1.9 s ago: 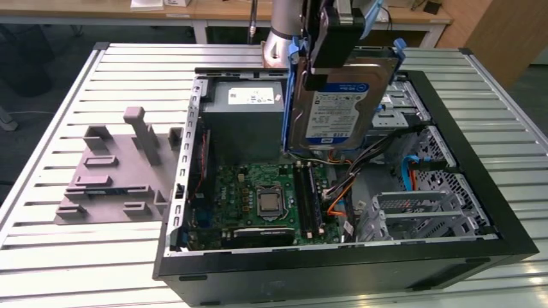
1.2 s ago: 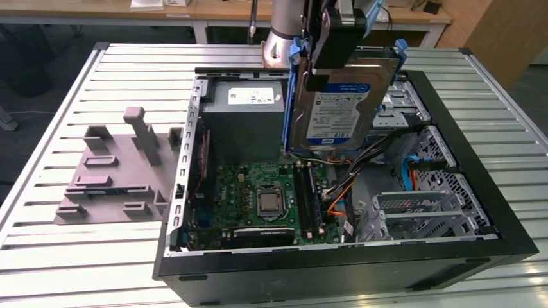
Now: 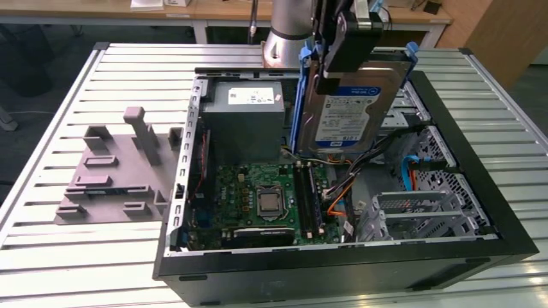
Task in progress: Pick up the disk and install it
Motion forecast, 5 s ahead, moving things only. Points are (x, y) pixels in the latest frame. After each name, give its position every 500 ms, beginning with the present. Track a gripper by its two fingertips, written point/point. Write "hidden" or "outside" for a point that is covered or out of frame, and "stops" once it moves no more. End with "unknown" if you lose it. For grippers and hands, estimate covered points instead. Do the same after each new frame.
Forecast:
hard disk in blue caddy: (349, 105) (352, 113) (357, 120) (364, 125) (371, 131) (377, 136) (383, 140) (387, 142) (393, 146) (399, 149) (405, 153)
gripper: (321, 75)/(326, 90) (324, 82)/(328, 99) (326, 92)/(331, 109) (333, 95)/(339, 113) (340, 100)/(346, 118) (345, 107)/(351, 126) (353, 108)/(360, 128) (355, 112)/(362, 132) (363, 114)/(371, 134) (371, 118)/(379, 137) (380, 123)/(389, 143)

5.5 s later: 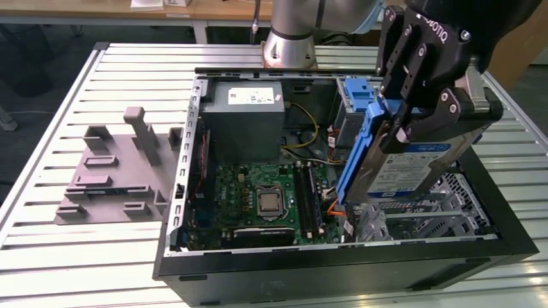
hard disk in blue caddy: (411, 157) (422, 158) (432, 158) (437, 159) (442, 160) (447, 161) (452, 161) (456, 162) stops
gripper: (383, 127)/(391, 147) (394, 128)/(403, 148) (404, 129)/(413, 149) (410, 130)/(420, 150) (415, 131)/(425, 151) (421, 132)/(432, 152) (426, 132)/(437, 152) (431, 133)/(441, 153) stops

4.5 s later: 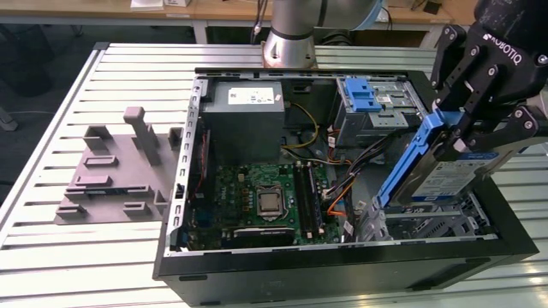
hard disk in blue caddy: (456, 164) (455, 165) (454, 167) (453, 168) (452, 170) (450, 172) (449, 175) (446, 177) (444, 179) (443, 181) (441, 182)
gripper: (433, 135)/(444, 155) (432, 137)/(443, 157) (431, 139)/(442, 158) (430, 140)/(441, 160) (429, 142)/(439, 161) (428, 144)/(438, 163) (426, 146)/(436, 166) (424, 149)/(434, 168) (422, 151)/(432, 171) (420, 154)/(430, 173) (419, 156)/(428, 175)

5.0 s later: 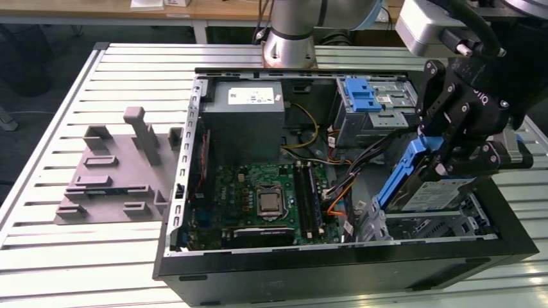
hard disk in blue caddy: (441, 182) (440, 184) (438, 185) (437, 187) (435, 188) (433, 190) (431, 192) (430, 194) (428, 195) (427, 197) (425, 199)
gripper: (419, 156)/(428, 175) (419, 156)/(428, 175) (417, 158)/(426, 177) (415, 161)/(424, 180) (413, 163)/(422, 182) (412, 166)/(420, 184) (410, 168)/(418, 187) (409, 170)/(417, 189) (407, 172)/(415, 191) (406, 174)/(413, 192) (404, 176)/(412, 194)

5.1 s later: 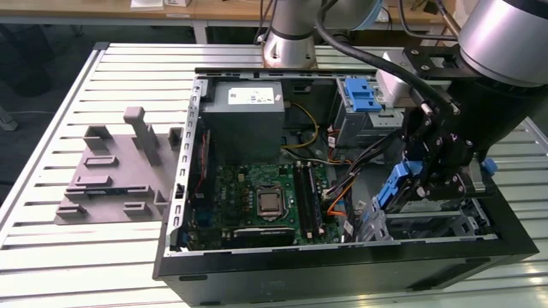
hard disk in blue caddy: (425, 199) (424, 200) (417, 209) (405, 223) stops
gripper: (404, 176)/(412, 195) (403, 178)/(411, 196) (403, 178)/(411, 197) (402, 176)/(411, 199) (403, 178)/(410, 197) (405, 185)/(407, 190) (406, 187)/(406, 188) (406, 187)/(406, 188) (406, 187)/(406, 188) (408, 187)/(408, 188) (418, 187)/(418, 187)

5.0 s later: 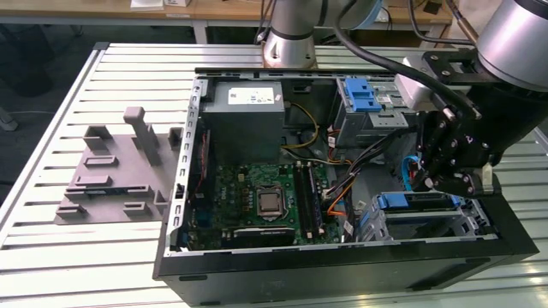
gripper: (418, 187)/(418, 187) (427, 186)/(428, 187) (437, 186)/(437, 186) (442, 185)/(442, 186) (444, 183)/(444, 183) (446, 180)/(446, 180) (446, 175)/(447, 175) (445, 170)/(445, 170) (443, 164)/(443, 165) (441, 162)/(442, 162) (439, 157)/(443, 165)

